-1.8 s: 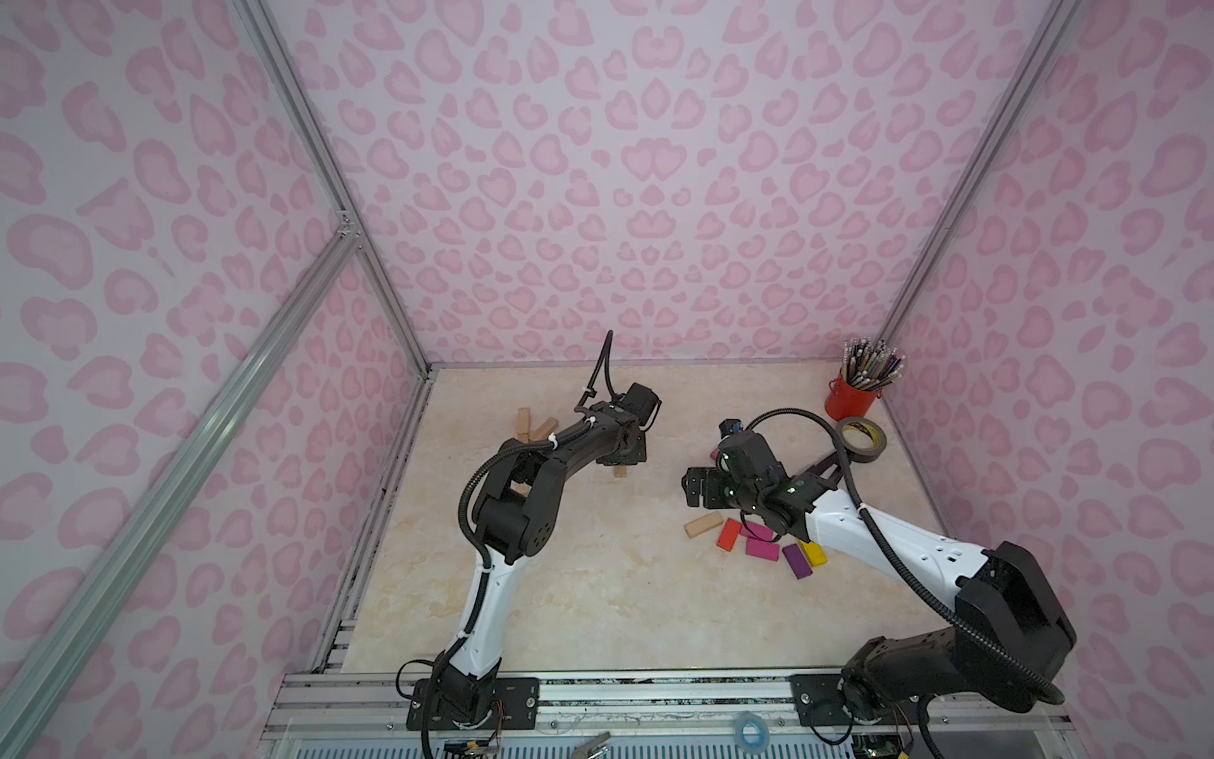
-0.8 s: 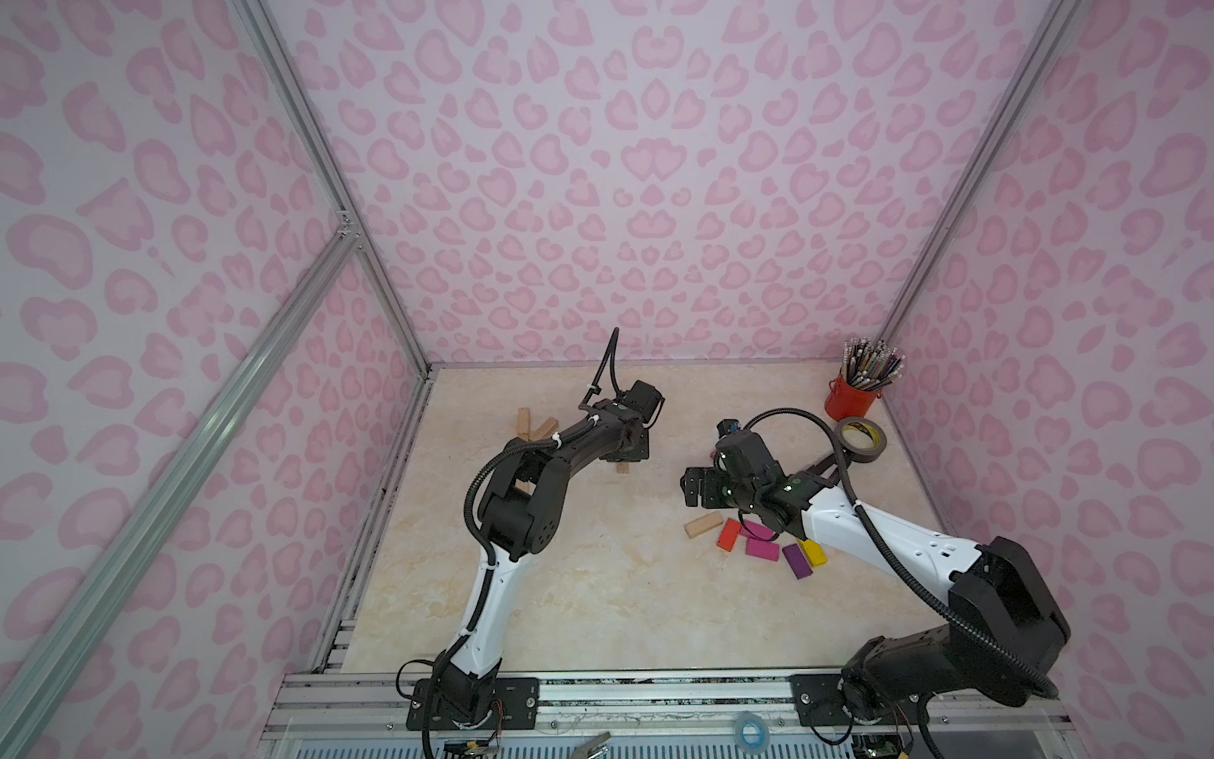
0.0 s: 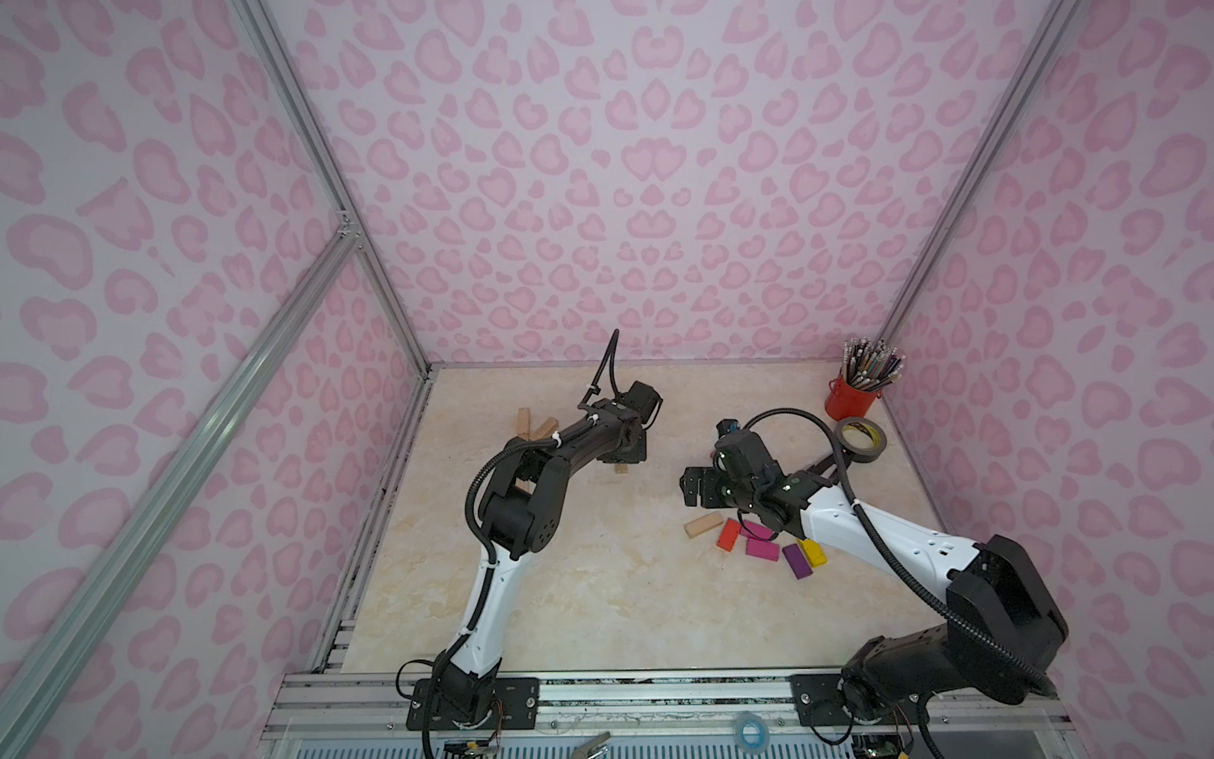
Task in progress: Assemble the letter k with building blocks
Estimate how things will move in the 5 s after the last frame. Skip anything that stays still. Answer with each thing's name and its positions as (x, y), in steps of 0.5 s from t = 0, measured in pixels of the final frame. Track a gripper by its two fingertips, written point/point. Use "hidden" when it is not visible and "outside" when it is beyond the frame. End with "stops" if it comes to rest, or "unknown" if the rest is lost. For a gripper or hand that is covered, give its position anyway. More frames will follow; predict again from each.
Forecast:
robot's left gripper: (614, 454)/(629, 454) (617, 454)/(632, 455) (615, 453)/(629, 453) (615, 453)/(629, 453) (615, 453)/(630, 453) (618, 424)/(646, 423) (599, 433)/(631, 445) (593, 444)/(630, 478) (583, 440)/(622, 470) (542, 430)/(586, 443) (523, 431)/(570, 435)
robot's right gripper: (681, 482)/(725, 482) (681, 483)/(725, 482) (681, 483)/(725, 482) (681, 483)/(725, 482) (681, 483)/(725, 482) (714, 482)/(759, 484) (719, 507)/(754, 508) (701, 523)/(724, 530) (694, 523)/(716, 530) (680, 519)/(691, 519) (629, 509)/(640, 508)

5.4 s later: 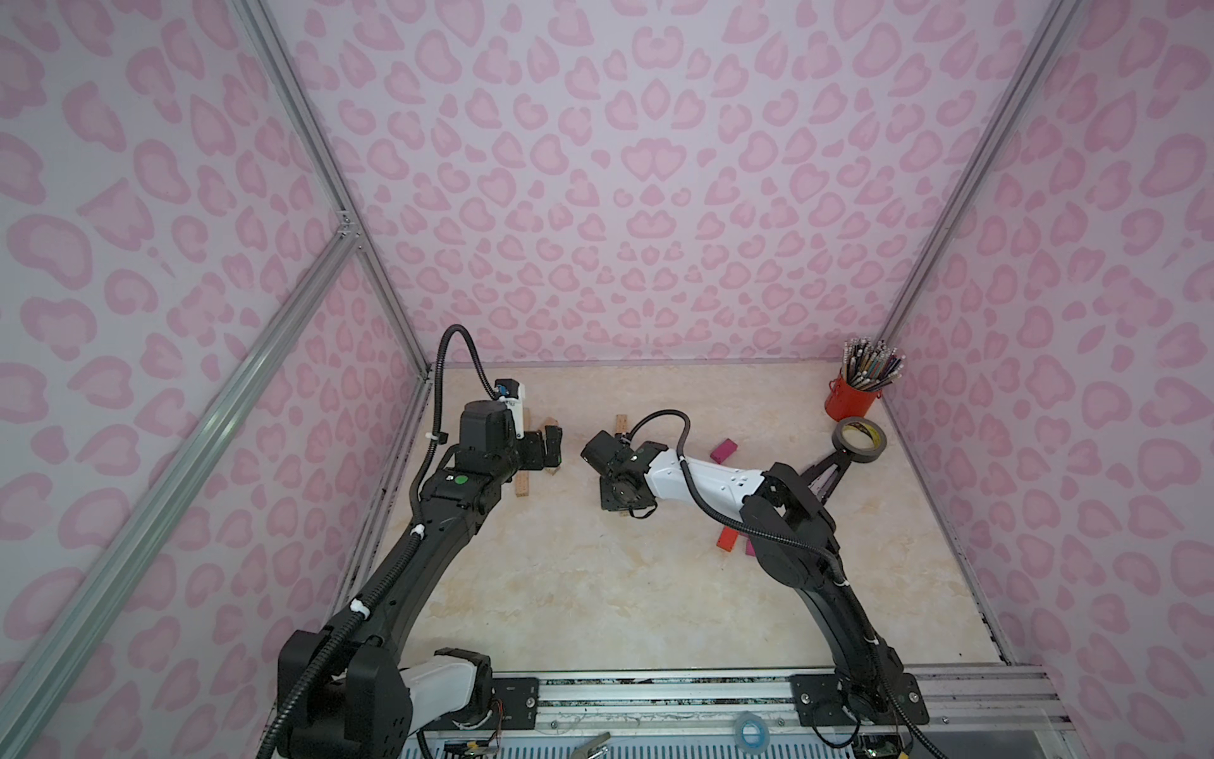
robot's left gripper: (512, 431)/(561, 432) (512, 432)/(561, 432) (513, 433)/(561, 433) (514, 434)/(561, 433) (514, 434)/(561, 433) (514, 434)/(562, 433) (513, 434)/(561, 433) (531, 432)/(577, 438) (616, 457)/(647, 497) (617, 458)/(647, 499) (604, 449)/(638, 485)
robot's right gripper: (615, 499)/(630, 498) (614, 495)/(629, 495) (615, 489)/(627, 490) (613, 484)/(626, 485) (612, 483)/(626, 484) (613, 483)/(628, 484) (612, 483)/(628, 484) (631, 461)/(671, 463) (731, 473)/(770, 472) (743, 488)/(767, 486) (750, 481)/(761, 482)

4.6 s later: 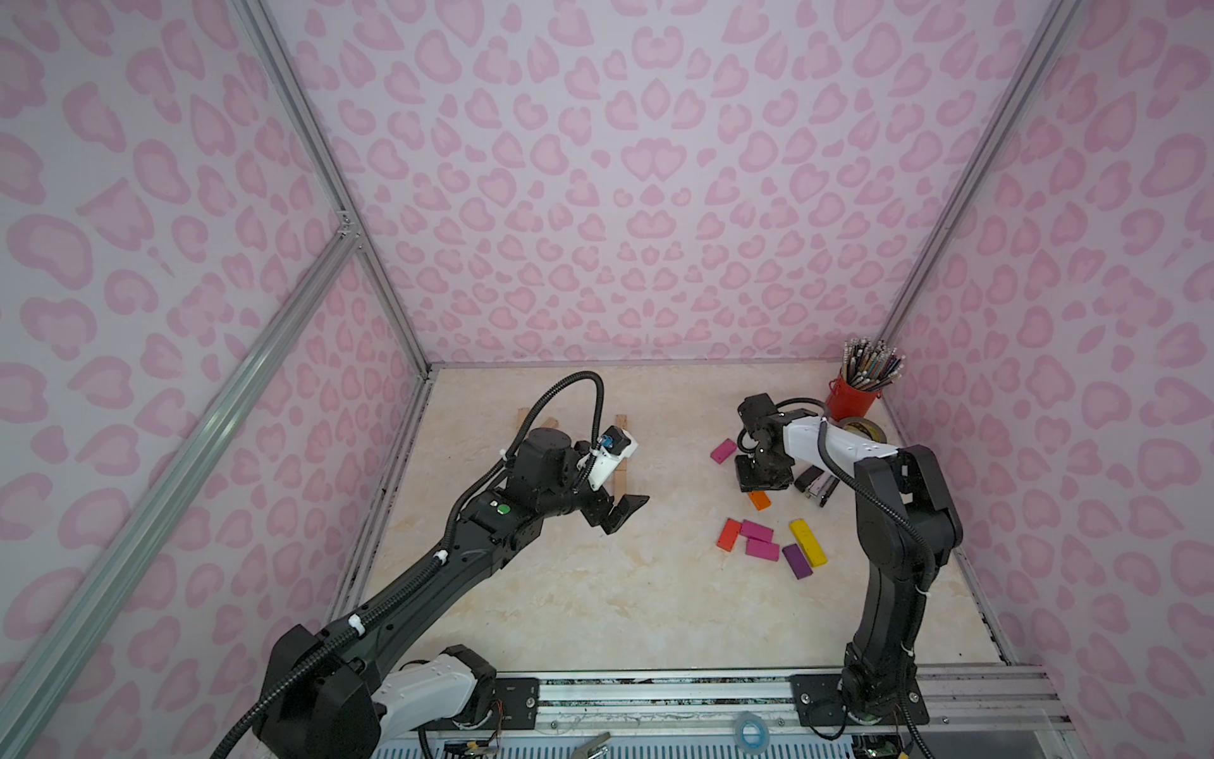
orange block: (755, 493) (755, 484) (685, 471) (666, 458) (658, 452) (655, 451) (651, 448) stops
robot's left gripper: (616, 458)/(647, 498) (598, 446)/(634, 479) (568, 434)/(611, 458) (564, 434)/(608, 457) stops
robot's right gripper: (744, 489)/(765, 487) (747, 477)/(759, 479) (680, 460)/(688, 467) (659, 447)/(665, 455) (654, 442)/(664, 454) (652, 444)/(661, 456) (649, 442)/(657, 453) (646, 439)/(653, 450) (643, 437)/(651, 448) (643, 437)/(651, 448) (650, 432)/(667, 452)

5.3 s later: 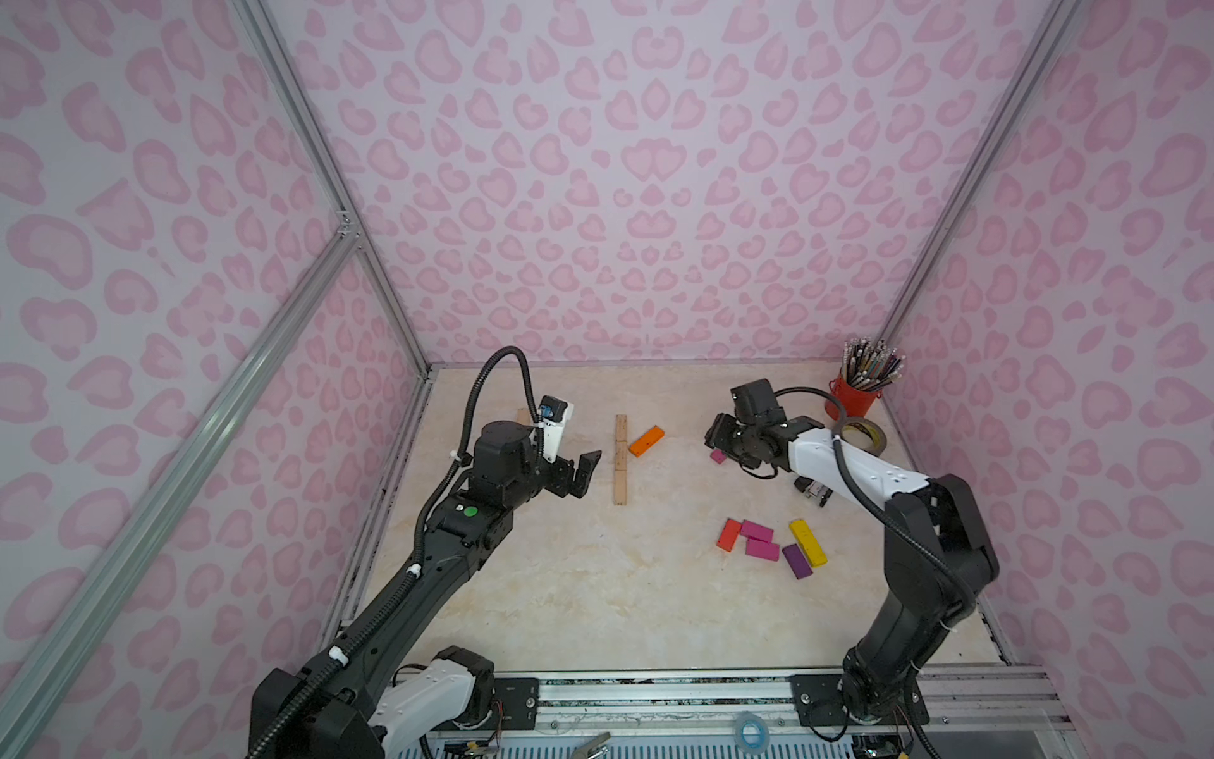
yellow block: (808, 543) (808, 543) (808, 543) (808, 543) (797, 538) (743, 516) (689, 493) (667, 486) stops
robot's left gripper: (554, 431)/(599, 453) (561, 429)/(606, 454) (571, 433)/(614, 460) (568, 432)/(612, 460) (566, 433)/(610, 461) (565, 436)/(608, 466) (530, 431)/(578, 451) stops
robot's right gripper: (705, 435)/(729, 449) (788, 487)/(820, 483) (797, 530)/(823, 521) (796, 537)/(815, 531) (797, 536)/(809, 532) (743, 482)/(753, 473) (667, 481)/(673, 471) (652, 490)/(660, 477) (669, 489)/(680, 473) (670, 491)/(680, 478) (665, 493)/(673, 483)

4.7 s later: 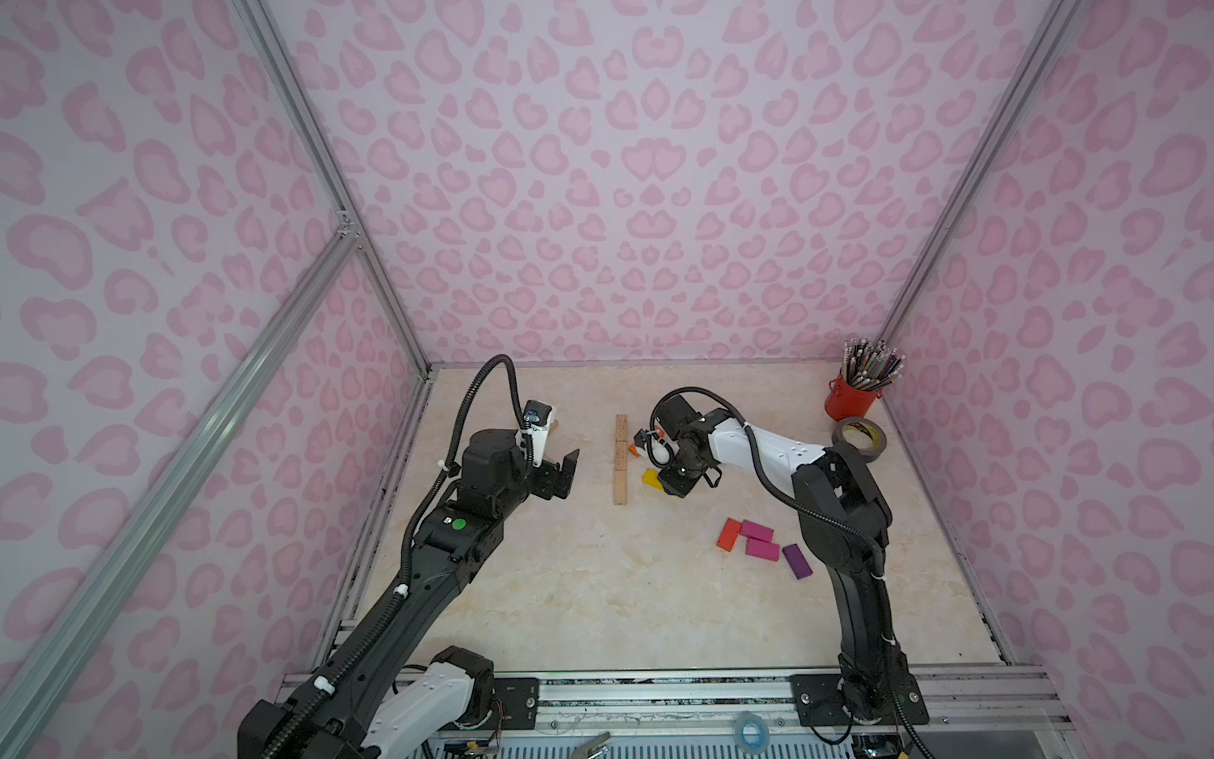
robot's left gripper: (529, 432)/(577, 452) (529, 433)/(577, 452) (530, 433)/(578, 452) (530, 433)/(578, 452) (530, 433)/(578, 452) (530, 433)/(578, 453) (551, 452)/(580, 449) (592, 460)/(613, 454) (605, 461)/(626, 456) (609, 466)/(629, 461) (612, 467)/(632, 463)
robot's right gripper: (667, 492)/(677, 480) (662, 493)/(670, 483) (655, 487)/(663, 479) (650, 484)/(659, 477) (646, 484)/(655, 476) (645, 485)/(655, 475) (671, 462)/(697, 449) (680, 454)/(714, 445) stops

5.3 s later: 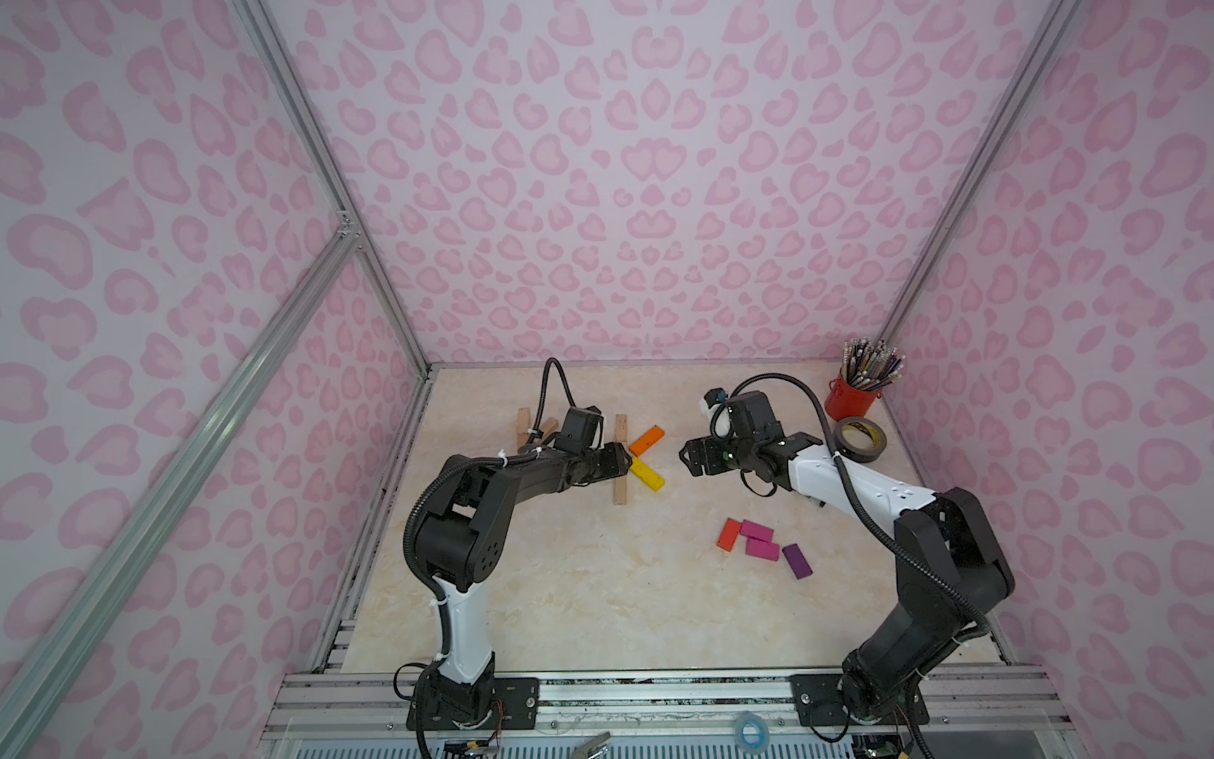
magenta block: hidden hidden hidden hidden (723, 450) (723, 450) (721, 450) (704, 437) (694, 428) stops
robot's left gripper: (614, 466)/(633, 462) (615, 466)/(634, 462) (616, 466)/(635, 462) (612, 457)/(635, 452) (584, 420)/(615, 423) (600, 428)/(638, 459) (593, 427)/(633, 459) (578, 424)/(619, 448) (576, 424)/(617, 447) (576, 424)/(616, 447) (599, 431)/(633, 466)
robot's right gripper: (680, 455)/(715, 447) (681, 455)/(716, 447) (681, 455)/(716, 448) (693, 444)/(731, 443) (727, 442)/(756, 449) (717, 447)/(739, 452) (719, 451)/(731, 454) (691, 433)/(703, 433) (684, 426)/(699, 426) (684, 422)/(704, 424) (733, 461)/(759, 466)

